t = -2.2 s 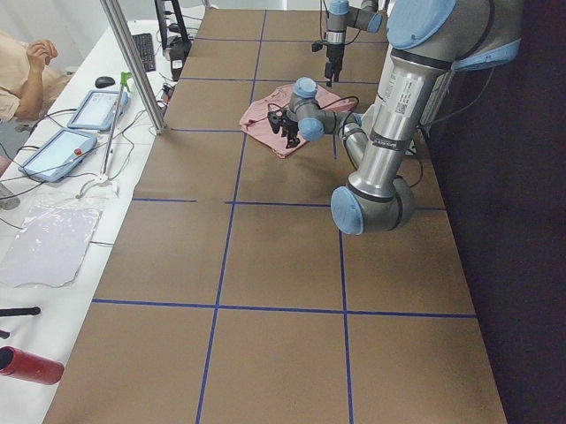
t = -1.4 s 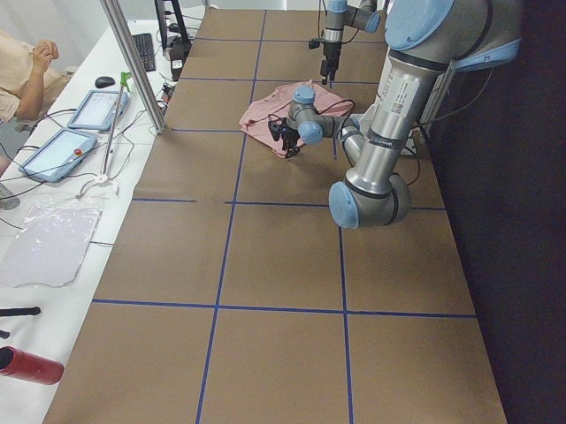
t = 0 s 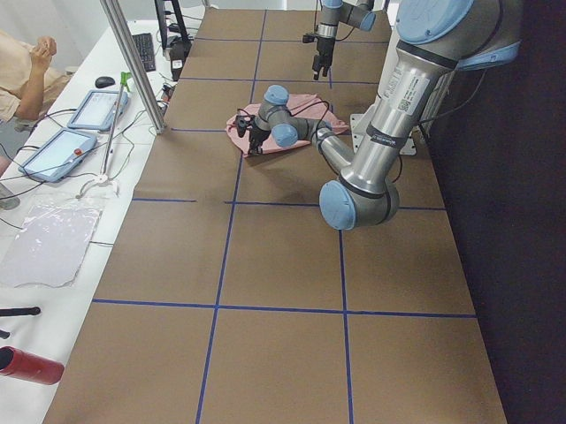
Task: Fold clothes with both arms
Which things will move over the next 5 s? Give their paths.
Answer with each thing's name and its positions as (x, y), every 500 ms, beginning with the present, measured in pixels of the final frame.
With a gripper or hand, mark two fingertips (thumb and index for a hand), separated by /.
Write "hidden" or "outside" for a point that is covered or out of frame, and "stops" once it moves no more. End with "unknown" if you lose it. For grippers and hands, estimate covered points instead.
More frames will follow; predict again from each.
pink shirt: (283, 124) (271, 130) (259, 136) stops
robot's left gripper: (252, 154)/(252, 154) (208, 151)/(208, 151) (202, 144)/(202, 138) (214, 143)/(214, 134) (215, 144)/(215, 135) stops
robot's right gripper: (317, 81)/(325, 78) (311, 79)/(320, 76) (309, 90)/(317, 87) (309, 114)/(318, 110) (307, 119)/(314, 115) stops

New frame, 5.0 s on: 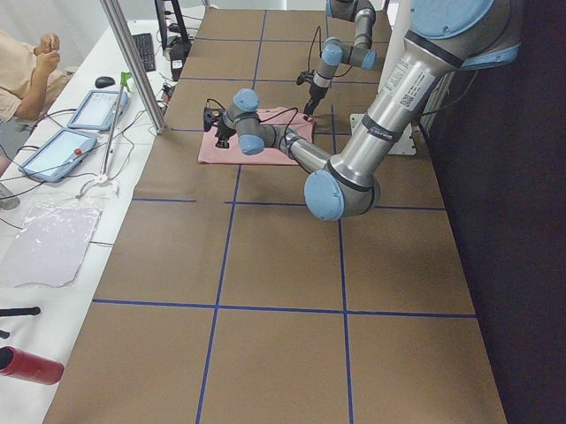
robot's left gripper: (218, 147)/(218, 137) (218, 147)/(218, 137) (218, 147)/(218, 138) (220, 147)/(220, 138) (221, 146)/(221, 136) (221, 145)/(221, 136) (233, 144)/(232, 135) (266, 149)/(263, 138) (292, 154)/(287, 142) (296, 156)/(291, 145) (309, 163)/(303, 152)

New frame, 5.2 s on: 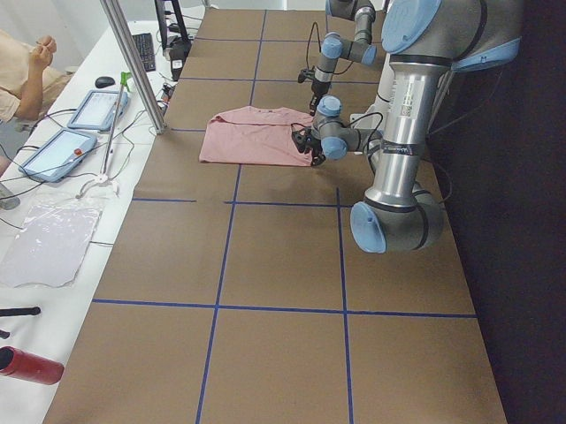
human hand on the left: (37, 47)/(46, 49) (36, 47)/(44, 49) (23, 45)/(29, 46) (9, 43)/(14, 44) (1, 42)/(4, 42) outside outside outside outside outside outside
human hand on the right: (39, 42)/(42, 48) (38, 43)/(42, 49) (37, 47)/(41, 54) (37, 51)/(41, 59) (36, 54)/(41, 62) outside outside outside outside outside outside
robot's left gripper: (312, 165)/(307, 154) (314, 165)/(309, 156) (314, 163)/(314, 163) (316, 151)/(316, 151) (319, 132)/(319, 131) (317, 114)/(317, 113) (292, 128)/(292, 127) (254, 132)/(254, 132) (221, 153)/(221, 153) (204, 163)/(204, 150) (191, 178)/(198, 158)
robot's right gripper: (312, 116)/(312, 116) (312, 116)/(312, 116) (312, 116)/(312, 116) (311, 113)/(311, 113) (314, 101)/(314, 101) (309, 91)/(309, 91) (275, 93)/(275, 93) (247, 97)/(247, 97) (225, 109)/(225, 109) (214, 105)/(222, 100) (218, 78)/(226, 71)

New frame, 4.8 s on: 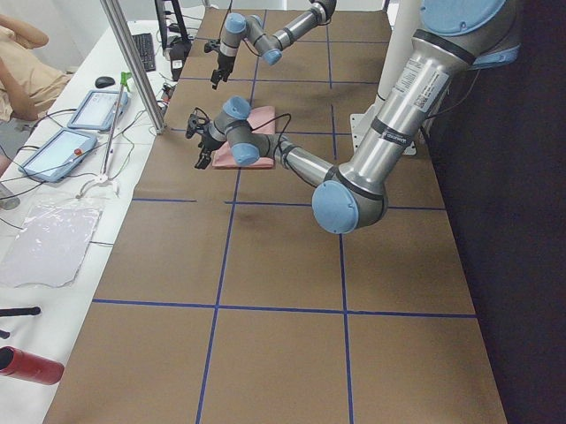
human hand on the left: outside outside outside (22, 54)/(30, 59) (25, 50)/(34, 54) (28, 47)/(38, 49) stops
human hand on the right: outside outside outside (44, 48)/(52, 53) (41, 48)/(46, 54) (38, 49)/(40, 55) (37, 48)/(39, 55) (36, 48)/(39, 55) (36, 46)/(38, 53) stops
robot's left gripper: (197, 168)/(200, 149) (178, 208)/(192, 187) (186, 258)/(203, 233) (199, 269)/(213, 240) (236, 271)/(248, 242) (252, 281)/(261, 250) (263, 280)/(271, 249) (258, 295)/(266, 265) (257, 294)/(265, 264) (260, 293)/(266, 262) (270, 299)/(274, 268)
robot's right gripper: (215, 89)/(225, 83) (227, 53)/(231, 45) (248, 29)/(249, 23) (266, 22)/(266, 15) (278, 14)/(277, 7) outside outside (291, 5)/outside stops

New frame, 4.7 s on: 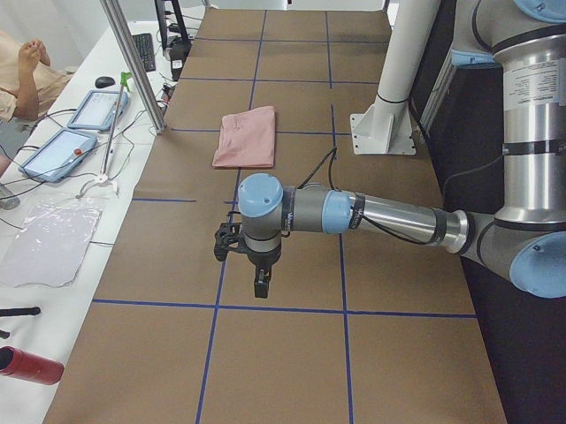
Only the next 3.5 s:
human hand on the right: (34, 43)/(37, 49) (34, 43)/(37, 49) (34, 44)/(36, 50) (34, 54)/(32, 61) stops
robot's left gripper: (264, 294)/(268, 263) (271, 300)/(275, 268) (271, 300)/(275, 269) (270, 301)/(274, 270) (267, 293)/(271, 262) (264, 289)/(270, 258) (263, 287)/(269, 256) (257, 277)/(265, 247)

